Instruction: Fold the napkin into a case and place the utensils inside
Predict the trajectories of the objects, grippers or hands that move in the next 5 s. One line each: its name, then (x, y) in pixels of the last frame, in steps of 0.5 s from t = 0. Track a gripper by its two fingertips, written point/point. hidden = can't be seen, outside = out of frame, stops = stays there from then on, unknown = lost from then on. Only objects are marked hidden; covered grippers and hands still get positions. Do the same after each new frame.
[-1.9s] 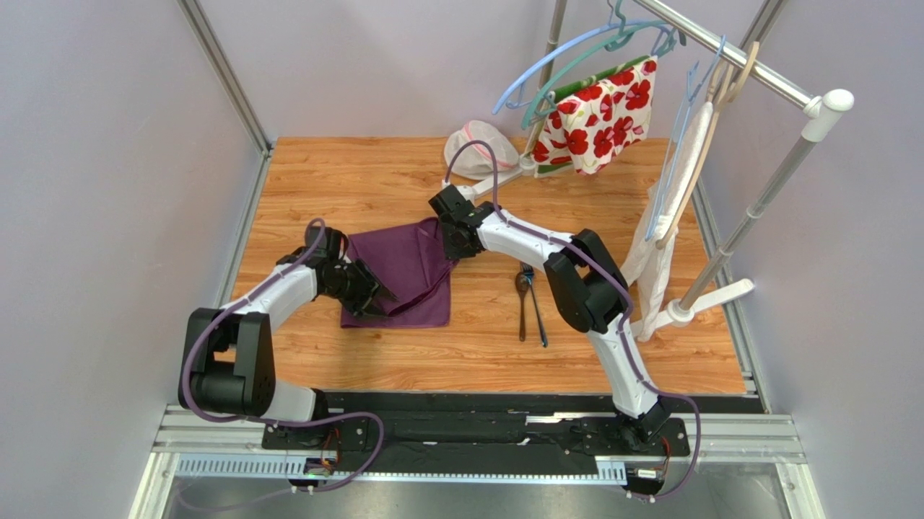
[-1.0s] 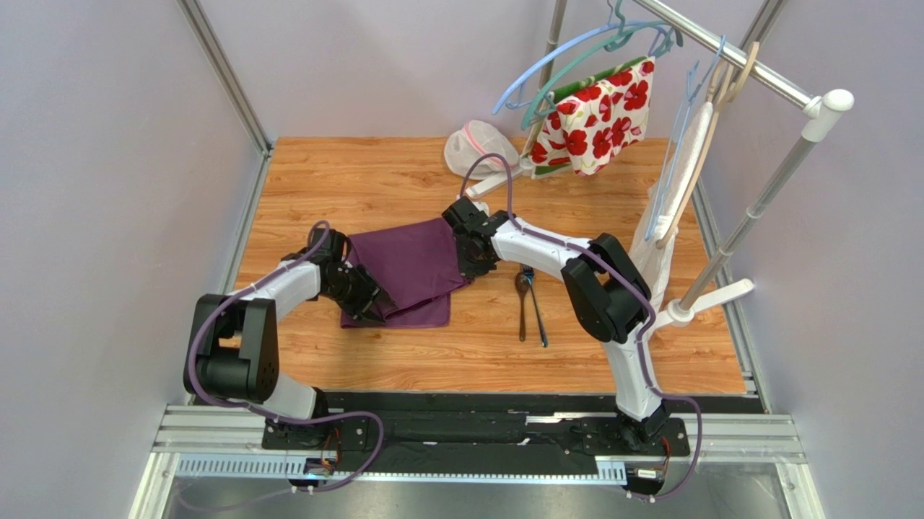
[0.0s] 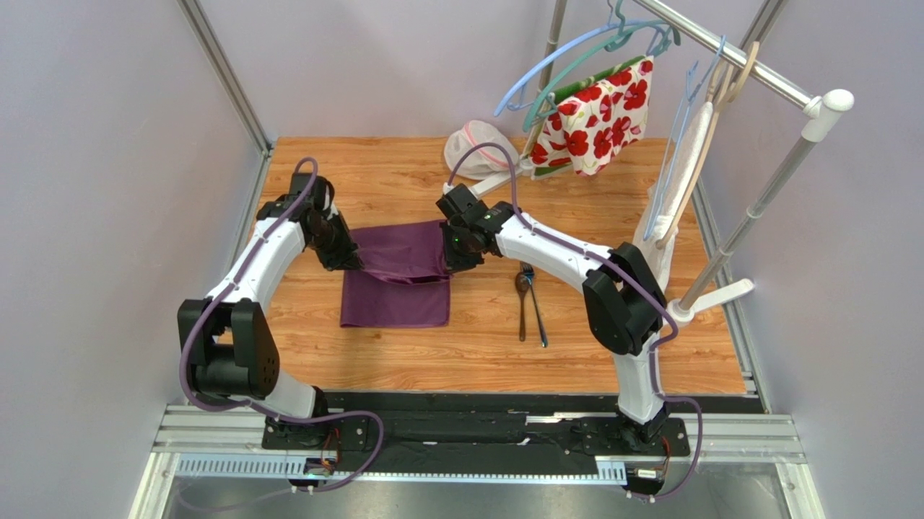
purple napkin: (396, 275) (395, 277) (394, 279) (395, 281) (396, 283) (398, 285) (399, 285) (401, 287) (405, 291) stops
robot's left gripper: (362, 265)/(362, 265) (350, 294)/(350, 294) (350, 306)/(350, 306) (350, 317)/(350, 317) (348, 322)/(348, 322) (340, 326)/(346, 322) (347, 309)/(348, 308) (360, 307)/(360, 307) (359, 314)/(359, 314) (361, 311)/(361, 311) (362, 330)/(362, 330)
robot's right gripper: (449, 271)/(449, 271) (440, 297)/(440, 297) (439, 306)/(439, 306) (441, 312)/(441, 312) (441, 319)/(441, 319) (441, 322)/(448, 321) (439, 314)/(452, 312) (438, 318)/(441, 317) (456, 328)/(460, 328) (455, 317)/(457, 317) (456, 328)/(460, 327)

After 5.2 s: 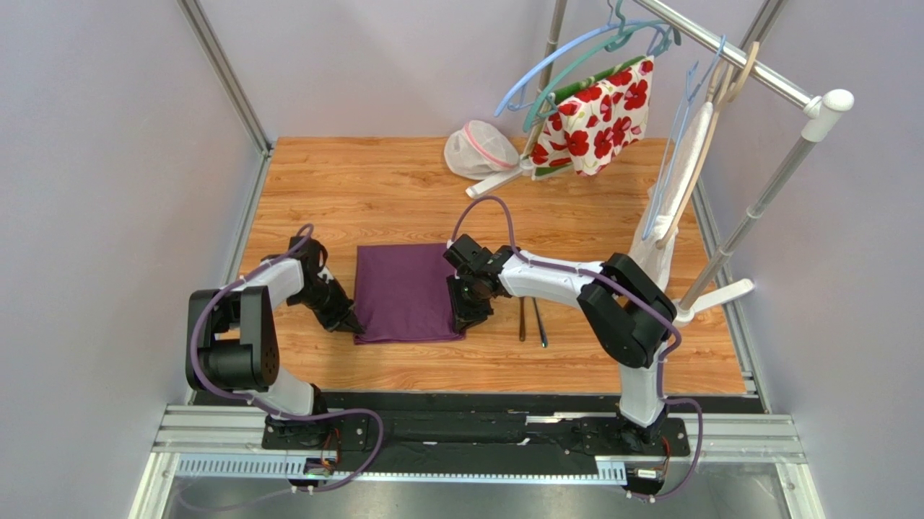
robot's left gripper: (363, 330)/(363, 330) (363, 330)/(363, 330) (362, 329)/(362, 329) (361, 329)/(361, 329) (357, 318)/(357, 318) (369, 323)/(369, 323) (359, 340)/(359, 340) (373, 261)/(373, 261) (374, 262)/(374, 262) (365, 256)/(365, 256) (370, 262)/(370, 262)
robot's right gripper: (455, 329)/(461, 329) (452, 330)/(460, 329) (460, 320)/(460, 320) (465, 320)/(465, 320) (465, 323)/(474, 320) (447, 314)/(450, 313) (461, 327)/(462, 327) (438, 251)/(450, 251) (426, 244)/(428, 244) (451, 232)/(453, 233) (439, 237)/(448, 239)

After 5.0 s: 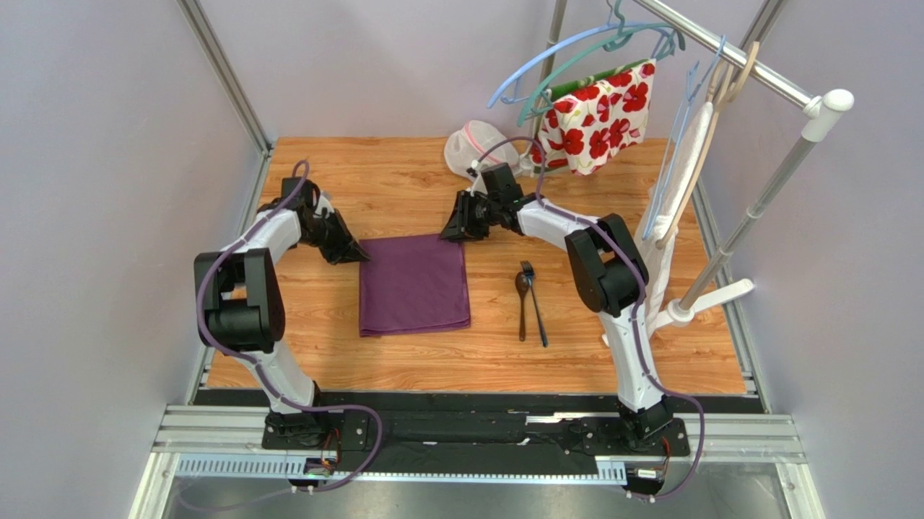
robot's left gripper: (369, 258)/(369, 258) (369, 294)/(369, 294) (369, 316)/(369, 316) (365, 325)/(365, 325) (364, 323)/(364, 323) (355, 303)/(355, 302) (356, 294)/(356, 294) (346, 304)/(346, 304) (364, 272)/(364, 272) (374, 235)/(374, 235) (367, 254)/(367, 254)
robot's right gripper: (442, 237)/(450, 239) (382, 245)/(391, 245) (358, 280)/(365, 281) (351, 297)/(358, 299) (350, 257)/(359, 261) (383, 221)/(395, 226) (373, 210)/(386, 215) (403, 219)/(415, 225) (419, 227)/(431, 233) (415, 224)/(428, 229) (400, 229)/(414, 234)

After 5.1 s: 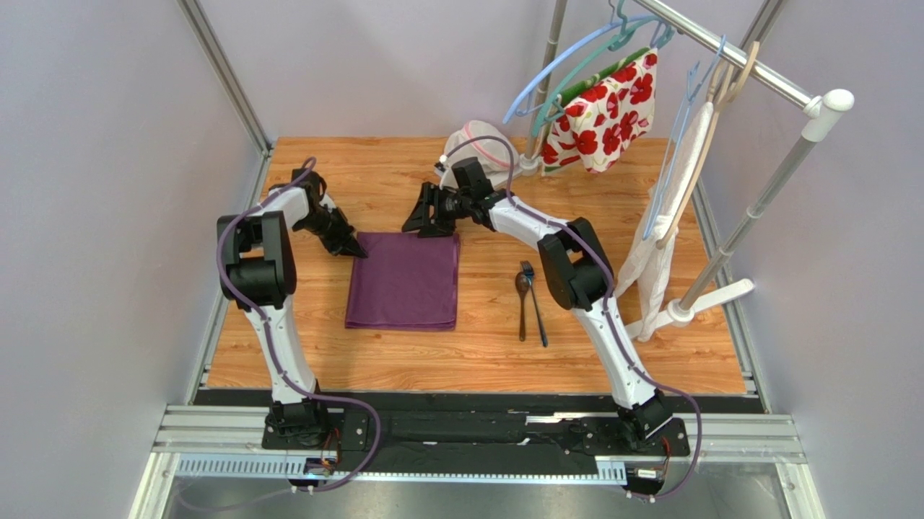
robot's left gripper: (366, 255)/(366, 255) (363, 258)/(363, 258) (367, 239)/(367, 239) (381, 232)/(381, 232) (363, 237)/(363, 237) (364, 231)/(364, 231) (360, 251)/(360, 251) (356, 252)/(356, 252) (357, 251)/(357, 251) (404, 229)/(407, 228) (479, 272)/(479, 272)
robot's right gripper: (406, 227)/(420, 233) (431, 224)/(443, 230) (430, 220)/(445, 224) (409, 228)/(423, 231) (448, 222)/(462, 228) (428, 229)/(444, 232) (421, 231)/(439, 231) (398, 246)/(413, 249) (427, 226)/(440, 232) (457, 236)/(473, 241) (500, 295)/(516, 299)

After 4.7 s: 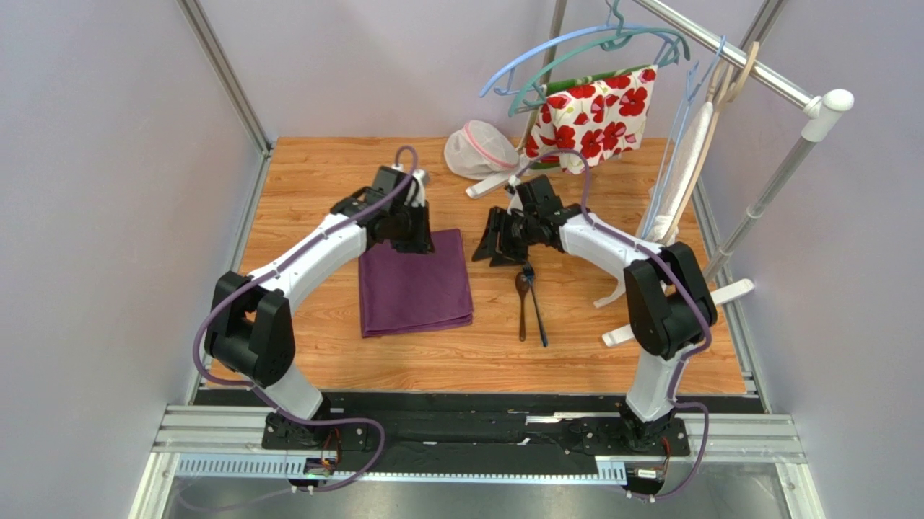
robot's left gripper: (431, 250)/(433, 250) (486, 287)/(487, 287) (476, 301)/(478, 301) (469, 307)/(474, 308) (471, 309)/(475, 309) (470, 310)/(470, 310) (468, 307)/(468, 307) (465, 312)/(465, 312) (461, 322)/(461, 322) (460, 319)/(460, 319) (448, 308)/(448, 308)
robot's right gripper: (473, 258)/(488, 263) (503, 299)/(519, 302) (501, 308)/(516, 312) (500, 312)/(515, 315) (499, 314)/(514, 317) (494, 320)/(509, 323) (482, 325)/(483, 325) (464, 319)/(464, 319) (459, 320)/(459, 320) (464, 318)/(464, 318) (469, 313)/(469, 313)

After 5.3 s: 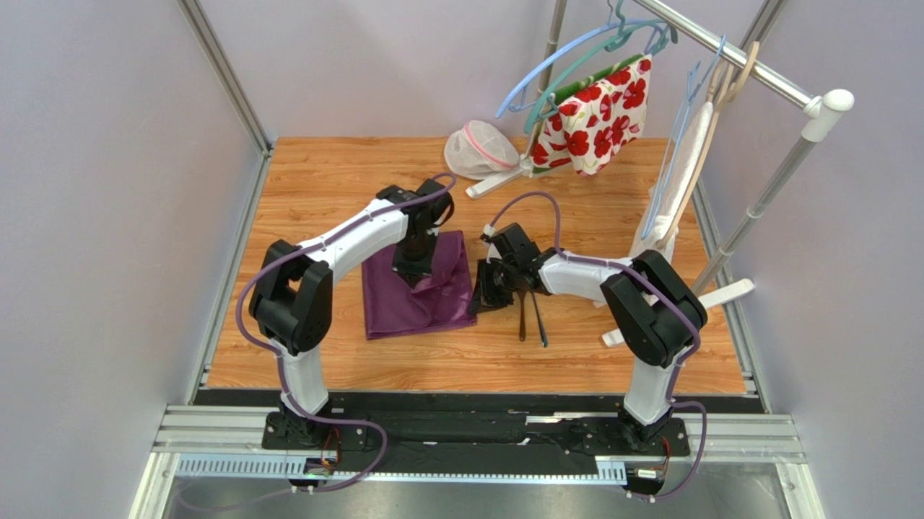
robot's left gripper: (415, 286)/(415, 286) (385, 251)/(385, 251) (369, 242)/(369, 242) (368, 241)/(368, 241) (355, 224)/(364, 227) (396, 296)/(396, 296) (389, 299)/(389, 299) (373, 314)/(373, 314) (371, 306)/(371, 306) (378, 289)/(378, 289) (390, 284)/(390, 284)
robot's right gripper: (469, 310)/(469, 310) (462, 301)/(462, 301) (458, 295)/(458, 295) (458, 296)/(458, 296) (451, 279)/(452, 279) (432, 241)/(436, 242) (430, 242)/(434, 242) (442, 231)/(445, 233) (453, 215)/(457, 216) (453, 222)/(465, 226) (438, 286)/(445, 287)

